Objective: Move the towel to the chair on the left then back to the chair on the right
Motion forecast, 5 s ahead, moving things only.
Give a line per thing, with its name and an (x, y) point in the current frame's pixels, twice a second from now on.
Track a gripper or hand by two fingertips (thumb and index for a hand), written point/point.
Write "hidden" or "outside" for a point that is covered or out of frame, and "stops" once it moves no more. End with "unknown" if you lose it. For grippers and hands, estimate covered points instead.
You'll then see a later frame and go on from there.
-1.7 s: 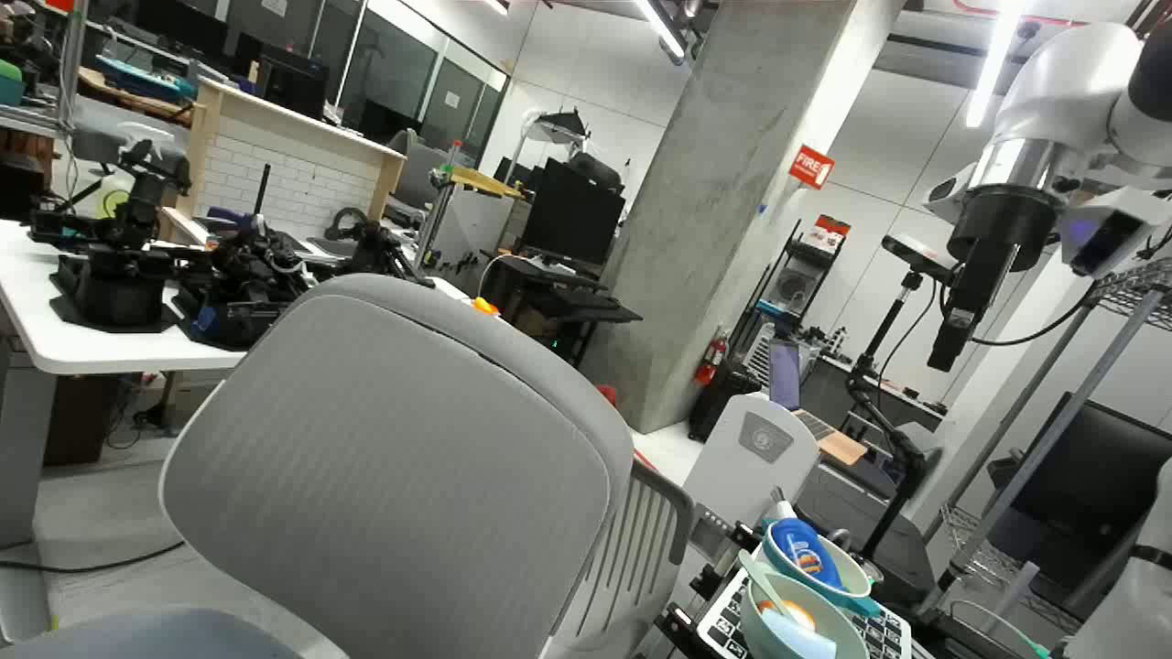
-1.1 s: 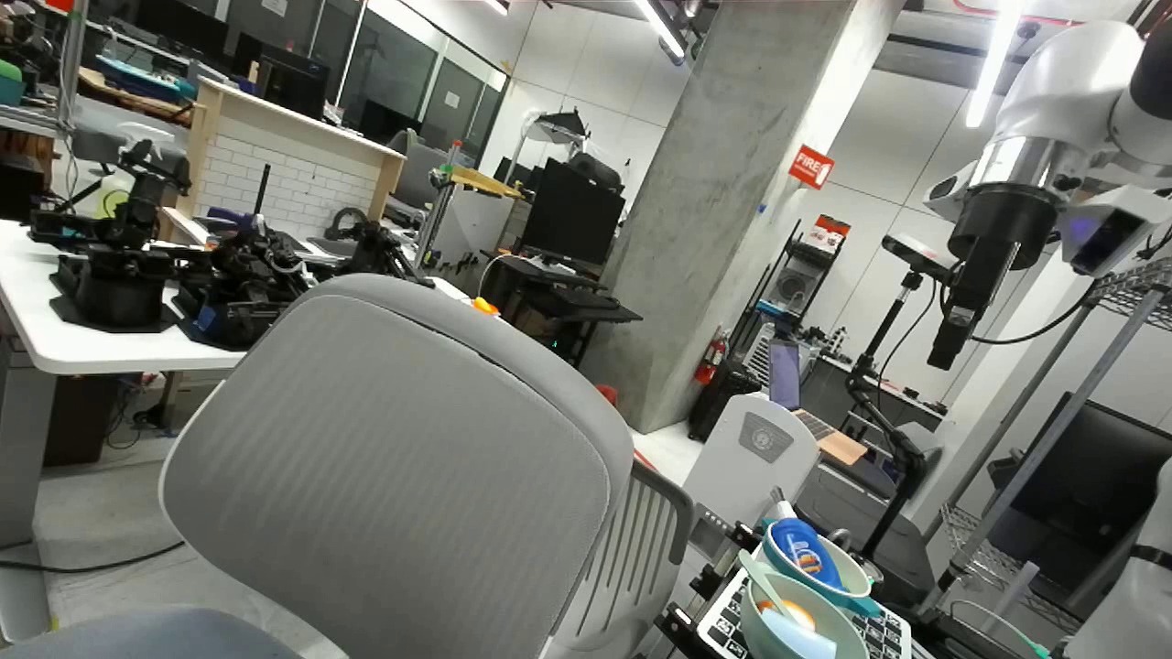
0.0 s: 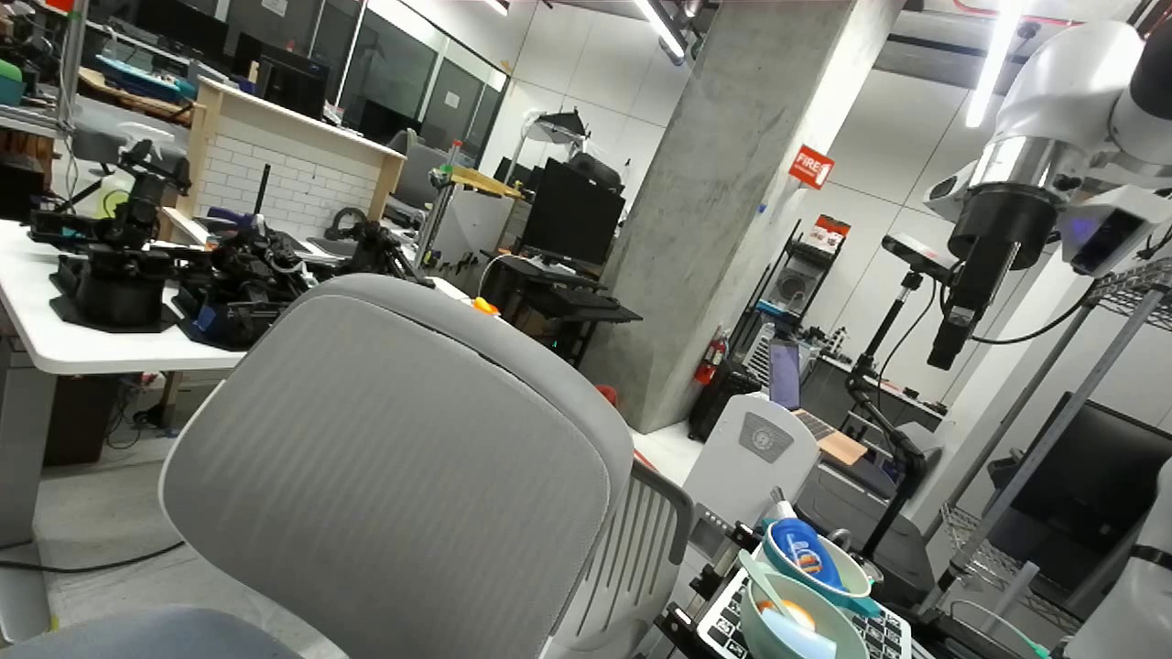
red towel: (597, 425) (597, 425) (597, 425) (597, 425) (597, 425) (597, 425) (596, 424) (590, 420) (585, 416) (585, 370) (590, 288)
gripper: (937, 366)/(944, 351) (923, 364)/(927, 350) (801, 309)/(788, 291) (692, 317)/(651, 292) (647, 351)/(596, 324) (620, 380)/(567, 356) (610, 408)/(551, 391) (585, 412)/(549, 401) (573, 403)/(565, 401) (593, 330)/(586, 327) (625, 214)/(618, 210)

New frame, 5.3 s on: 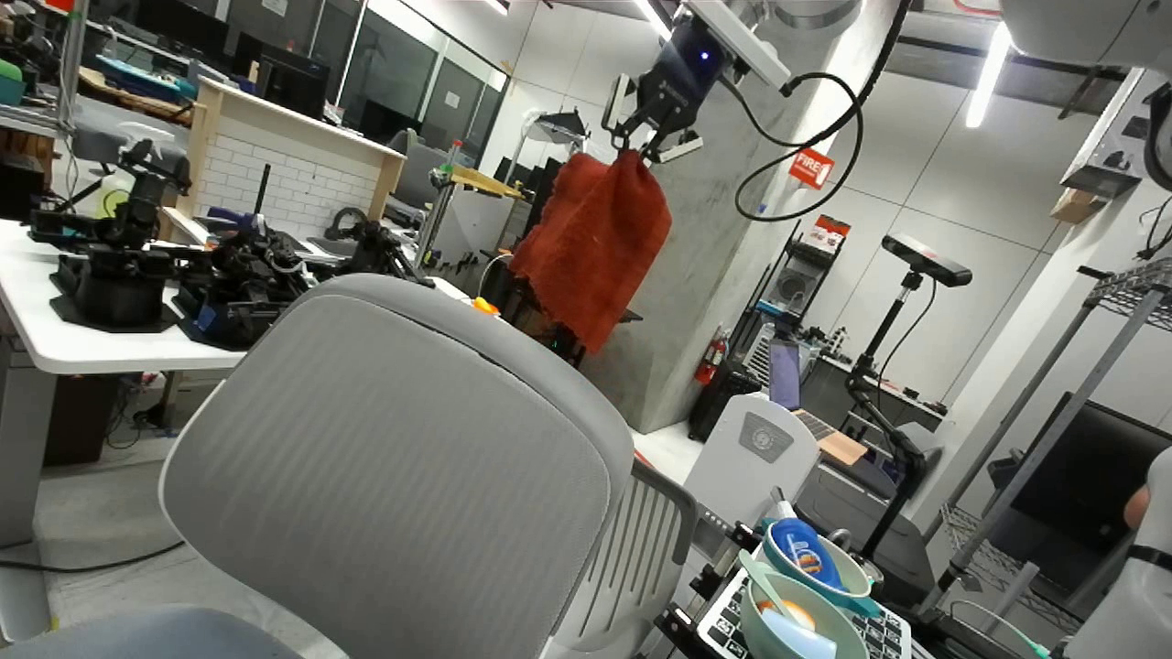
red towel: (593, 247) (578, 266) (562, 286) (551, 293) (539, 301) (535, 314) (536, 330) (529, 353) (518, 379) (494, 415) (482, 434)
gripper: (623, 182)/(616, 177) (599, 196)/(592, 191) (585, 225)/(578, 221) (574, 232)/(566, 228) (558, 239)/(550, 235) (553, 241)/(544, 236) (563, 254)/(554, 250) (564, 277)/(556, 274) (555, 287)/(545, 285) (565, 288)/(517, 275) (579, 278)/(509, 258)

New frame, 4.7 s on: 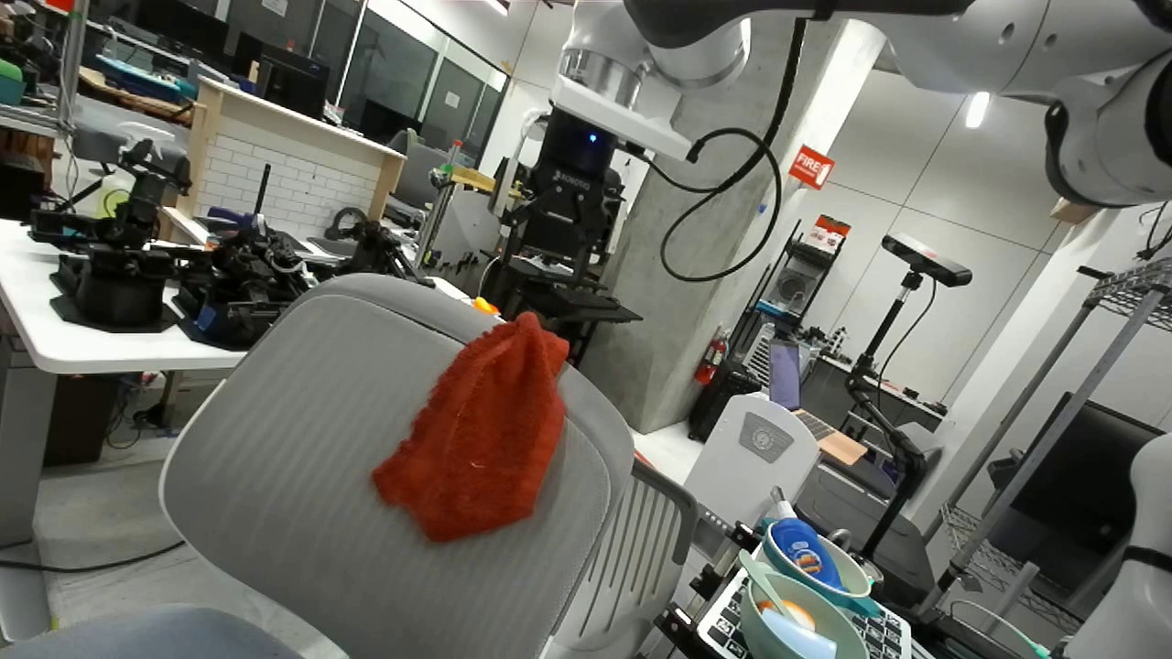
red towel: (482, 434) (482, 434) (482, 434) (482, 434) (482, 434) (482, 427) (488, 412) (516, 337) (565, 267) (558, 256) (538, 278)
human hand: outside outside outside outside outside outside outside (1128, 463)/(1143, 487) (1120, 454)/(1152, 485) (1116, 469)/(1149, 500) (1128, 492)/(1143, 516)
gripper: (574, 281)/(509, 263) (579, 276)/(509, 256) (582, 276)/(512, 255) (583, 314)/(513, 300) (565, 349)/(510, 341) (553, 348)/(527, 344) (549, 336)/(539, 334) (572, 264)/(563, 260) (608, 196)/(601, 192) (598, 189)/(592, 184) (571, 215)/(564, 211)

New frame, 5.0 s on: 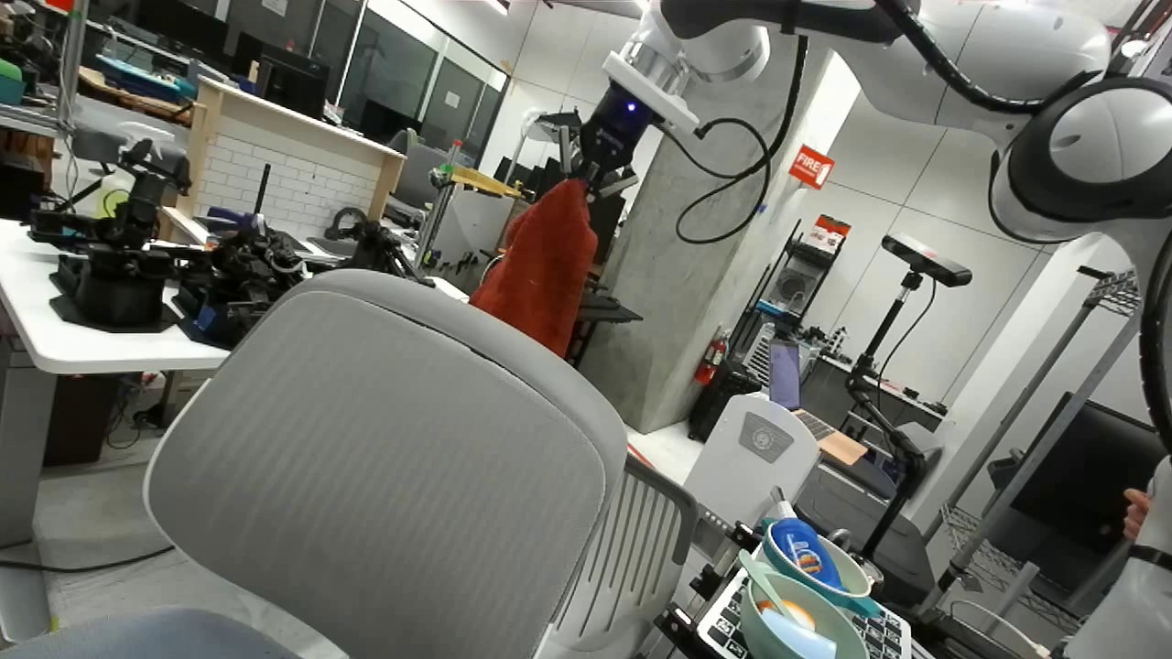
red towel: (538, 278) (521, 278) (534, 301) (555, 331) (588, 371) (608, 391) (604, 386) (594, 381) (572, 362) (576, 377) (583, 414)
gripper: (571, 215)/(564, 211) (551, 216)/(544, 212) (557, 227)/(550, 223) (585, 274)/(578, 270) (628, 330)/(620, 326) (647, 356)/(640, 353) (647, 343)/(640, 340) (626, 340)/(618, 337) (599, 324)/(591, 320) (604, 334)/(596, 331) (622, 368)/(595, 358)

